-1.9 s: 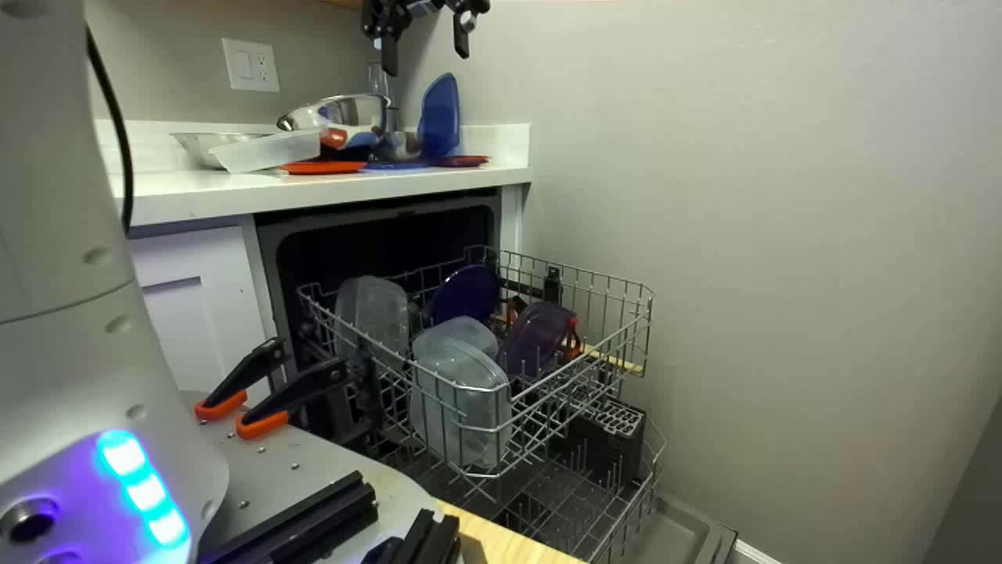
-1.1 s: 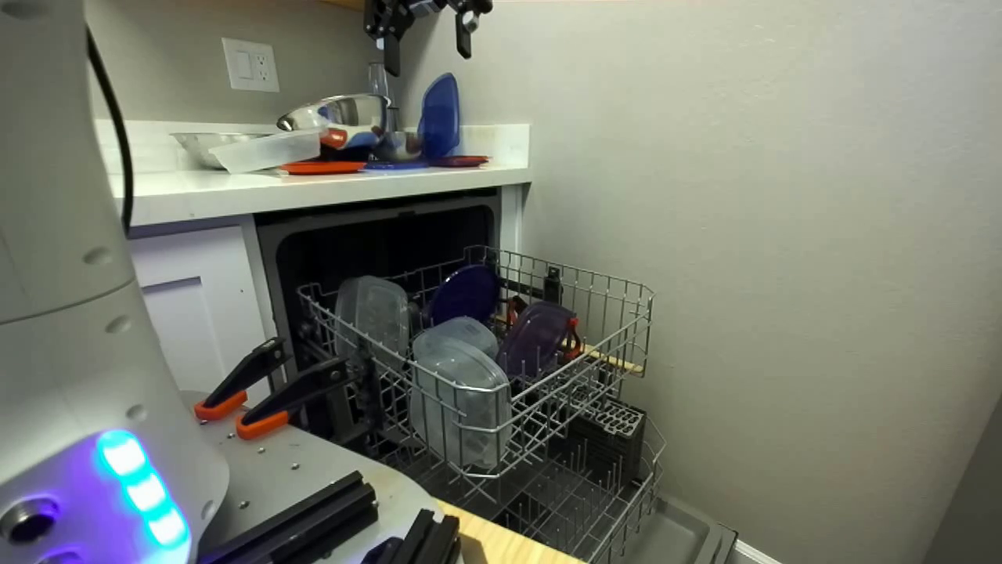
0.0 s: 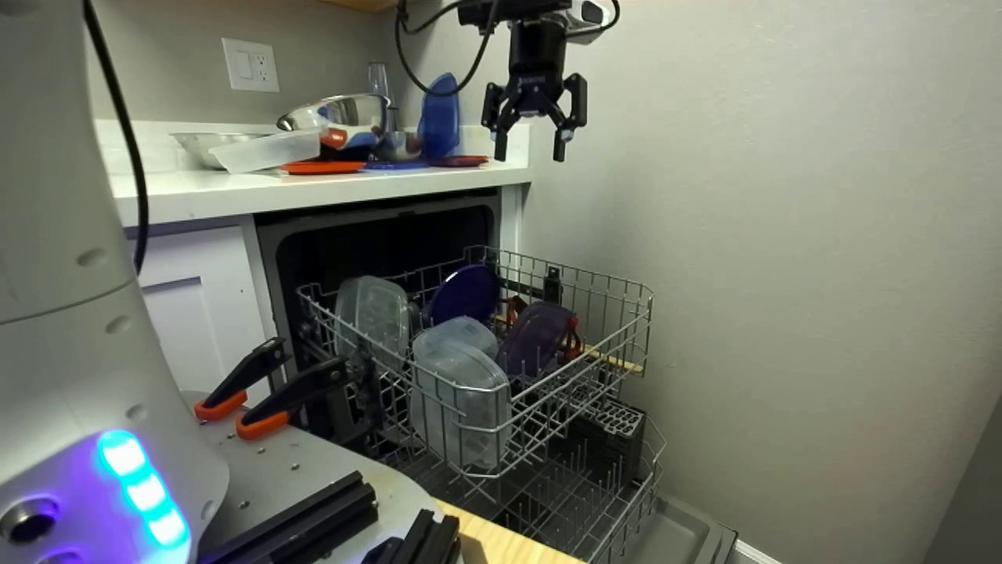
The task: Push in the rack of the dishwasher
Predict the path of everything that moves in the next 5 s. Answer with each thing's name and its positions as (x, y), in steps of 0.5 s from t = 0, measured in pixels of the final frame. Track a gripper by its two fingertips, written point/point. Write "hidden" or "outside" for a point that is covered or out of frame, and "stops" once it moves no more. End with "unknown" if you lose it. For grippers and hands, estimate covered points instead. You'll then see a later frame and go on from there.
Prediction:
grey wire dishwasher rack loaded with dishes: (476, 354) (476, 354) (476, 354) (476, 354) (476, 354) (476, 354) (476, 354) (475, 354) (469, 351) (459, 346) (450, 342)
gripper: (557, 161)/(504, 162) (582, 216)/(528, 209) (592, 228)/(539, 221) (590, 239)/(540, 232) (596, 293)/(554, 285) (620, 320)/(579, 312) (622, 348)/(585, 339) (620, 342)/(586, 333) (611, 334)/(579, 324) (594, 328)/(562, 319) (578, 331)/(546, 323)

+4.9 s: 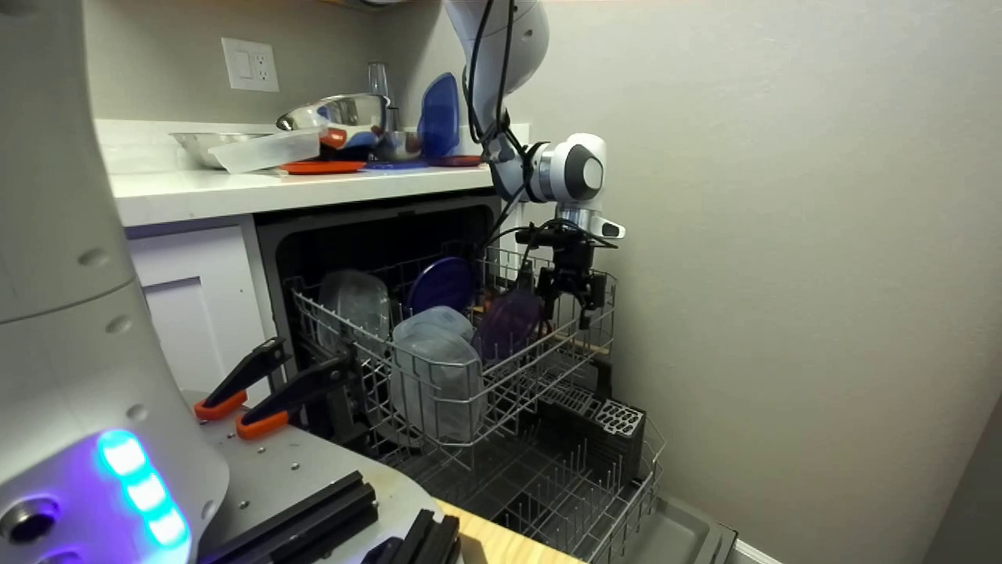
grey wire dishwasher rack loaded with dishes: (453, 343) (442, 339) (431, 334) (419, 329) (409, 324) stops
gripper: (582, 330)/(550, 321) (564, 327)/(532, 319) (540, 318)/(509, 311) (513, 312)/(484, 307) (490, 300)/(464, 296) (491, 300)/(465, 296) (502, 303)/(475, 297) (519, 293)/(489, 284) (529, 293)/(498, 284) (520, 297)/(488, 291) (517, 302)/(485, 299)

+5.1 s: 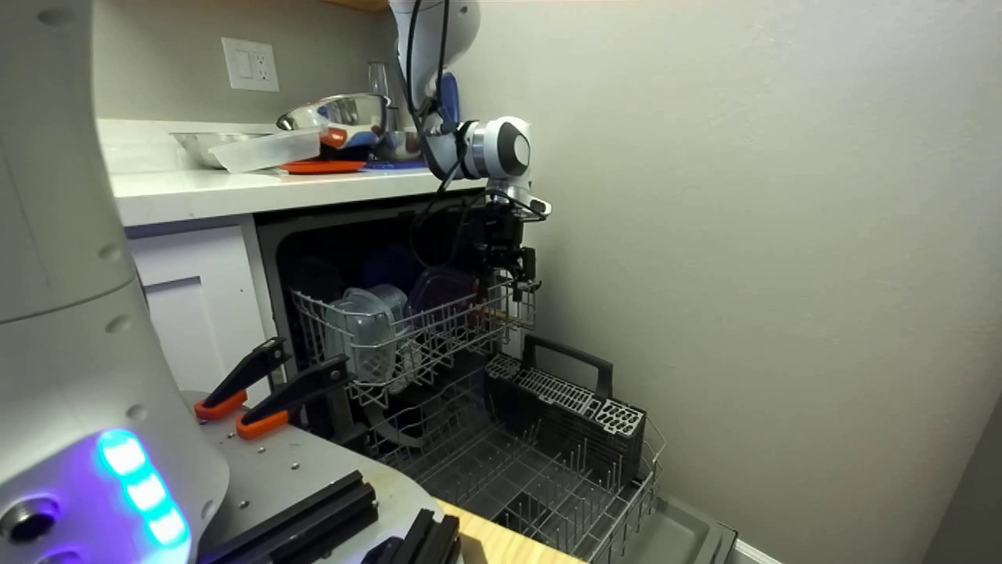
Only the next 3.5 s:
gripper: (516, 302)/(484, 299) (503, 299)/(473, 295) (497, 303)/(467, 297) (492, 306)/(463, 297) (516, 307)/(486, 300) (544, 288)/(512, 281) (554, 270)/(520, 262) (553, 270)/(519, 261)

